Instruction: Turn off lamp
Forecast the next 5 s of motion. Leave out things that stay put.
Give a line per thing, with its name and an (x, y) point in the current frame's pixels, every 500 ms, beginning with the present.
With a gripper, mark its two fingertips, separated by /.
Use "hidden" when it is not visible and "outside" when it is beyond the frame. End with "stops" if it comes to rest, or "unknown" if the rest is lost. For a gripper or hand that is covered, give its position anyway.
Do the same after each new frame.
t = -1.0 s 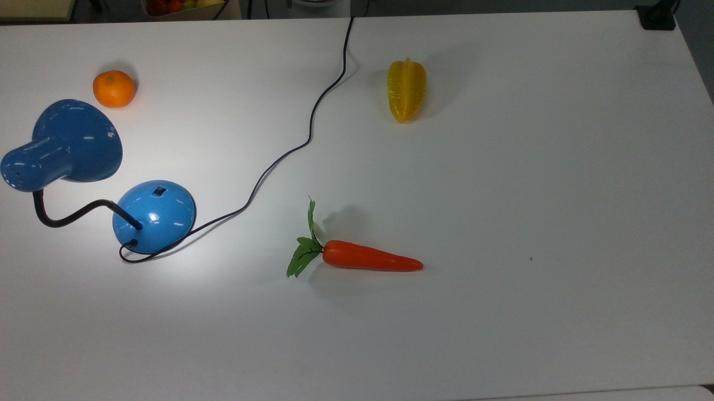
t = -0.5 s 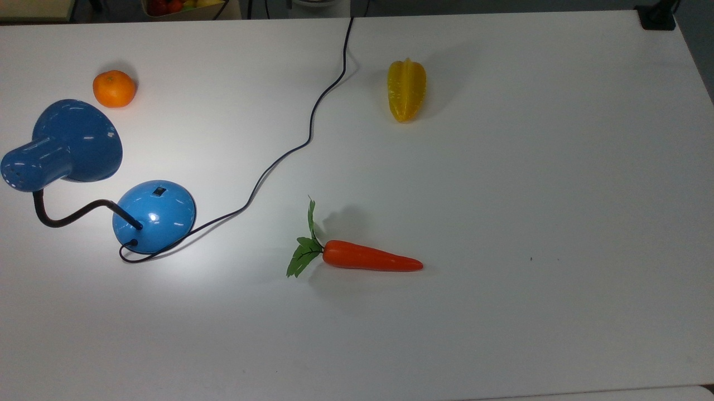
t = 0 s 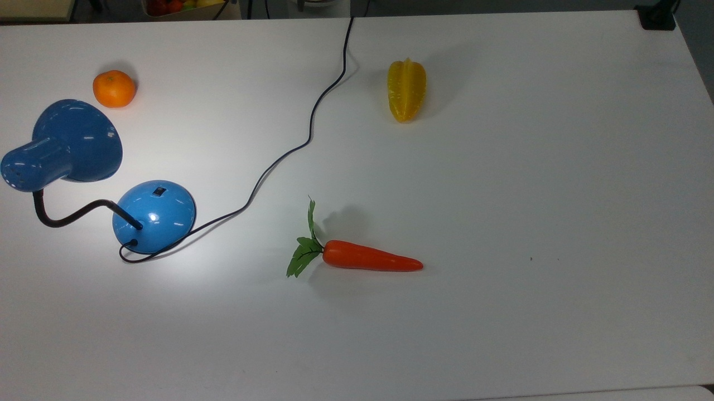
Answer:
gripper: outside/(298, 6) (247, 5)/(288, 9) (268, 11)/(269, 11) (244, 45)/(245, 45) (205, 96)/(205, 96) (187, 137)/(188, 137) (166, 163)/(166, 163) (153, 176)/(153, 176) (154, 181)/(154, 181) stops

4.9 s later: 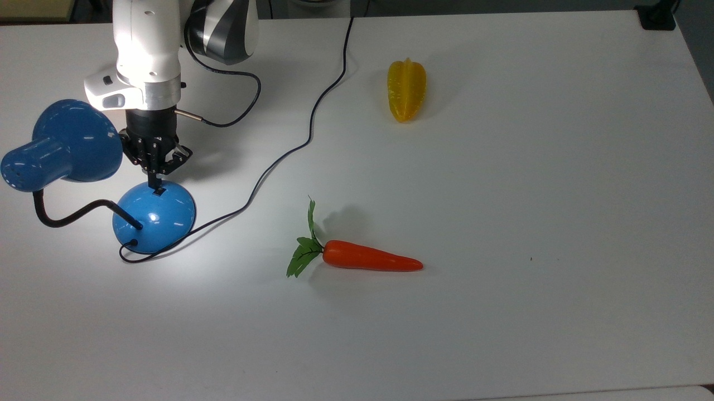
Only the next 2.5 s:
gripper: (155, 186)/(156, 186) (160, 183)/(160, 183) (176, 173)/(177, 173) (226, 129)/(227, 130) (268, 65)/(268, 65) (286, 26)/(287, 26)

